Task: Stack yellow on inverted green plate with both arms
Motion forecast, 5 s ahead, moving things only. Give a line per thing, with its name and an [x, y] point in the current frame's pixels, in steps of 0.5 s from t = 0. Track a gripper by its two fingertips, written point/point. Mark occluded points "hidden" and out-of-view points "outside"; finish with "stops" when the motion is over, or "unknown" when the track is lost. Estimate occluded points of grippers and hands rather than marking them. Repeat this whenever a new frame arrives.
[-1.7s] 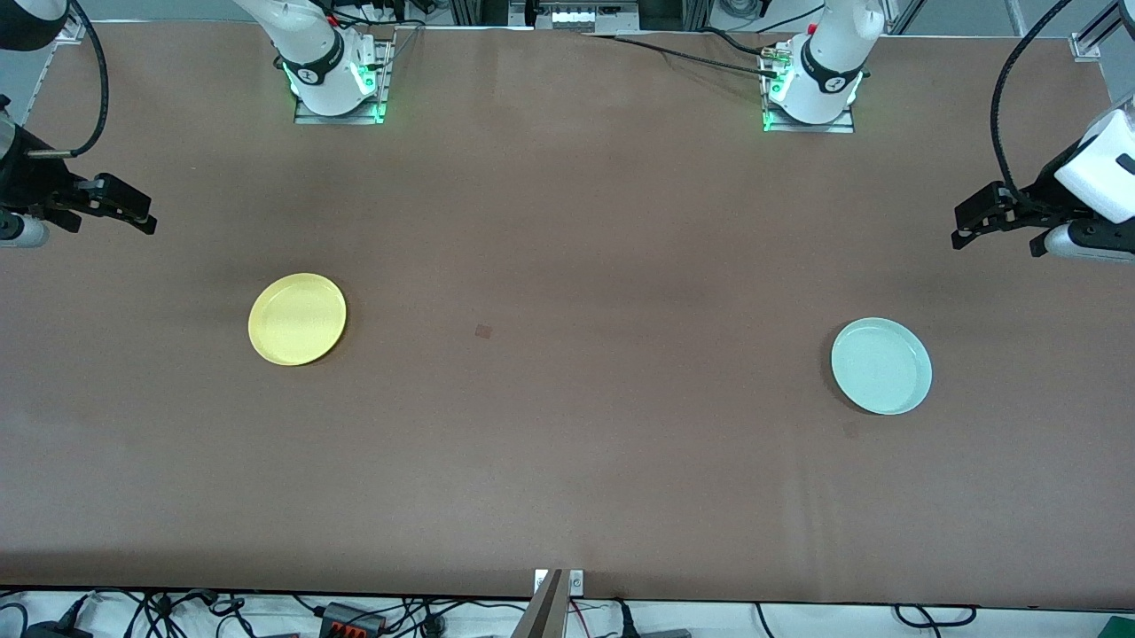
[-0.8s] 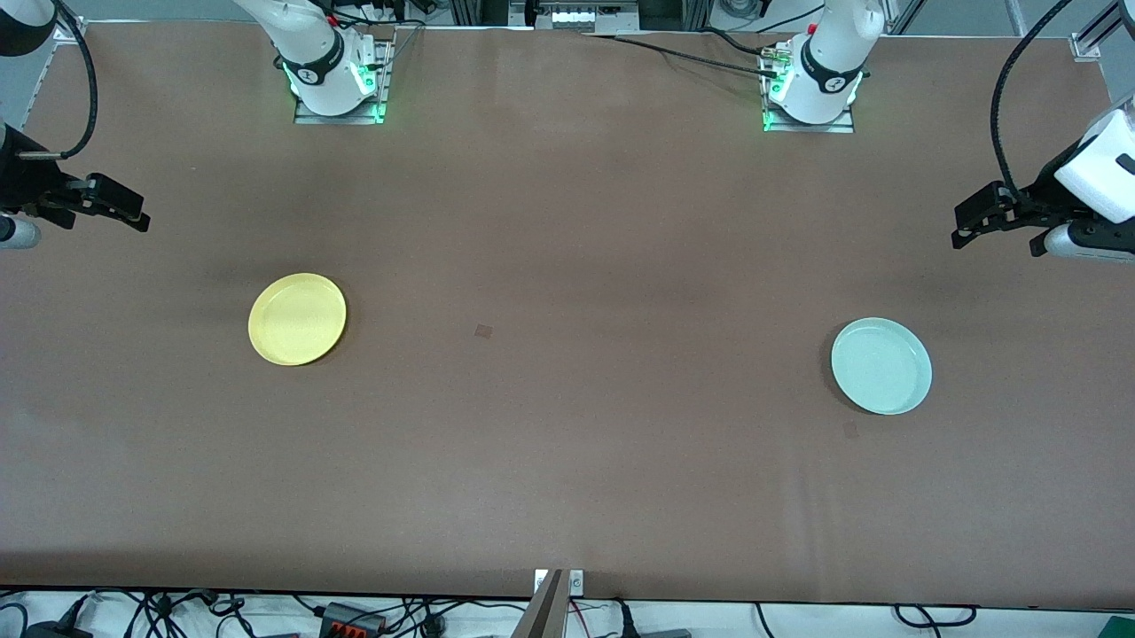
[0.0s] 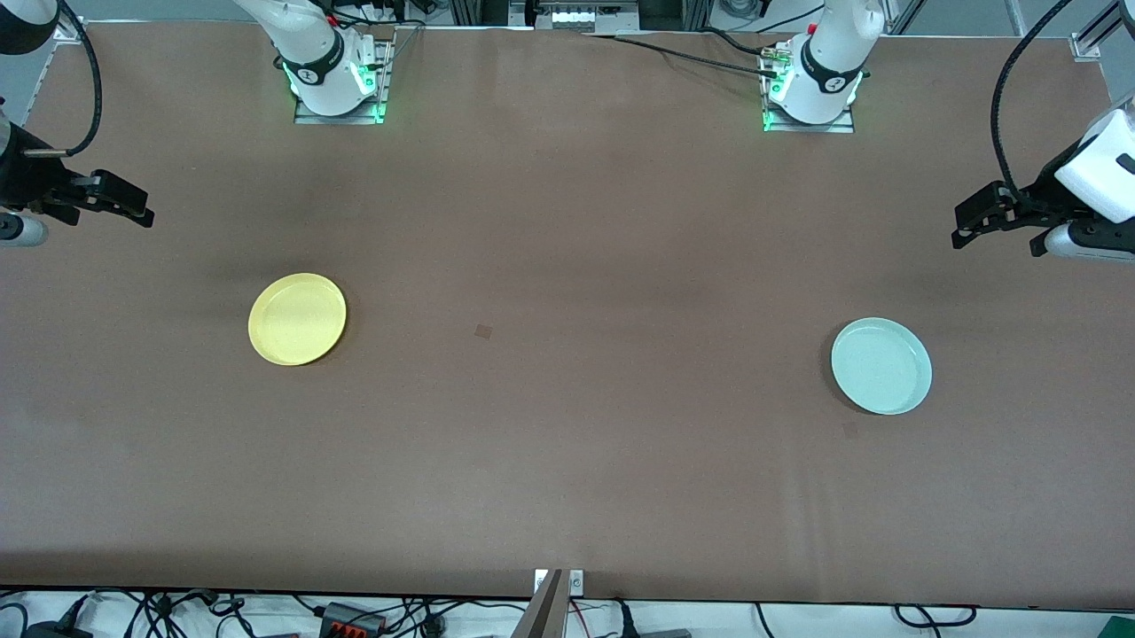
pale green plate: [881, 365] [881, 365] [881, 365] [881, 365] [881, 365] [881, 365] [881, 365] [882, 362] [877, 365] [846, 364] [801, 356]
robot's left gripper: [957, 243]/[1029, 250] [959, 249]/[1030, 255] [966, 291]/[1030, 292] [942, 351]/[998, 357] [930, 368]/[981, 380] [924, 363]/[960, 372] [914, 362]/[946, 370] [922, 368]/[927, 370] [925, 381]/[926, 381] [926, 380]/[928, 380] [868, 363]/[870, 363]
robot's right gripper: [79, 219]/[147, 221] [80, 218]/[148, 220] [80, 219]/[148, 220] [79, 219]/[147, 221] [83, 228]/[150, 230] [117, 254]/[179, 256] [140, 272]/[197, 275] [148, 275]/[204, 278] [178, 290]/[227, 294] [212, 307]/[255, 313] [239, 307]/[271, 312]

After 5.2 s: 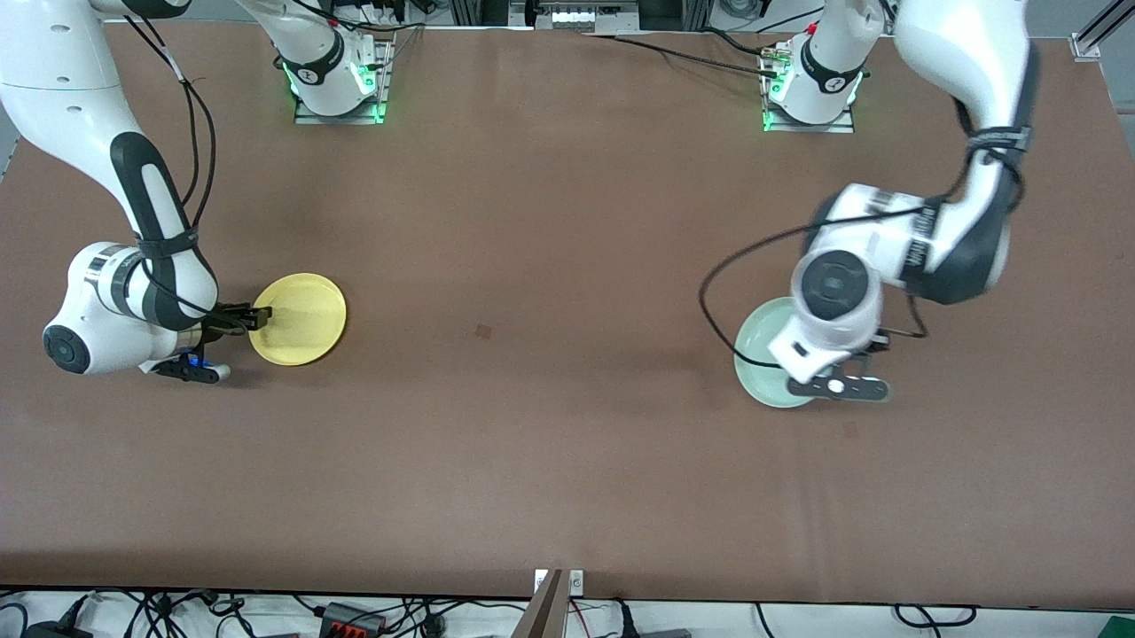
yellow plate: [296, 319] [299, 318] [300, 317] [294, 318] [287, 319] [284, 320] [282, 321] [335, 324] [407, 328] [486, 336] [566, 342]
pale green plate: [784, 353] [750, 340] [721, 330] [713, 329] [704, 328] [678, 330] [645, 334] stops
robot's left gripper: [838, 350]/[840, 350] [793, 317]/[794, 317] [747, 302]/[748, 301] [737, 294]/[738, 293] [702, 305]/[724, 292] [600, 320]/[642, 305] [575, 319]/[617, 306] [640, 346]/[689, 336] [743, 354]/[801, 355] [820, 329]/[886, 333] [903, 275]/[978, 281]
robot's right gripper: [246, 307]/[267, 311] [255, 308]/[258, 309] [252, 308]/[253, 308] [242, 314]/[243, 314] [237, 314]/[238, 314] [234, 314]/[236, 314] [233, 315]/[234, 315] [248, 307]/[249, 307] [344, 310]/[345, 310] [443, 320]/[444, 320] [528, 318]/[529, 319]

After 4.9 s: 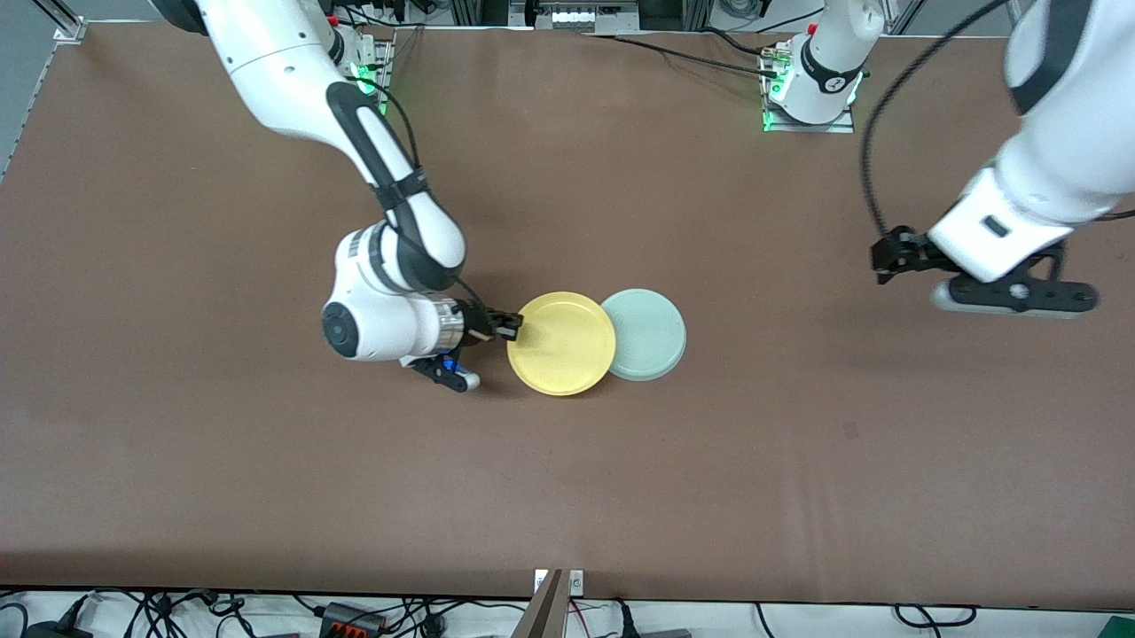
yellow plate: [560, 342] [593, 342] [623, 336] [634, 329] stops
robot's left gripper: [883, 278]/[957, 283] [932, 231]/[1006, 238] [938, 230]/[1010, 238] [952, 219]/[1025, 228] [946, 216]/[1019, 227] stops
robot's right gripper: [517, 320]/[518, 320] [562, 316]/[563, 316] [588, 303]/[589, 304] [594, 300]/[595, 300] [596, 297]/[598, 298] [587, 299]/[614, 316] [524, 294]/[565, 314] [346, 305]/[391, 321] [286, 301]/[337, 316] [196, 317]/[259, 322] [69, 295]/[140, 299]

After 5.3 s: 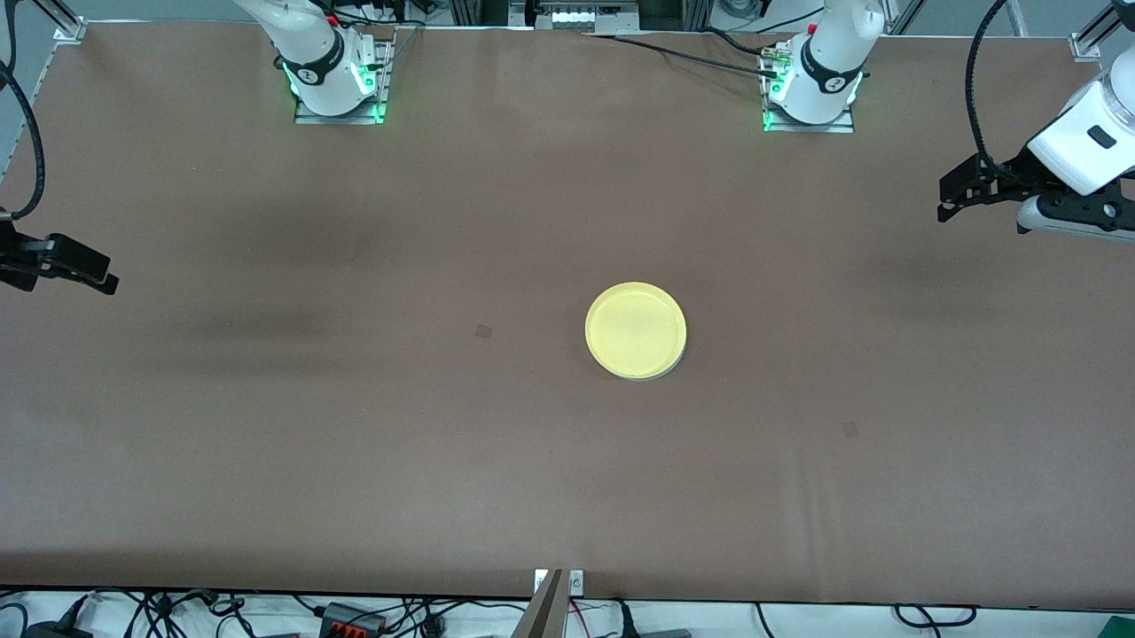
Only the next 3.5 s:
robot's right gripper: [38, 284]/[111, 287] [46, 255]/[119, 259] [70, 222]/[139, 225] stops

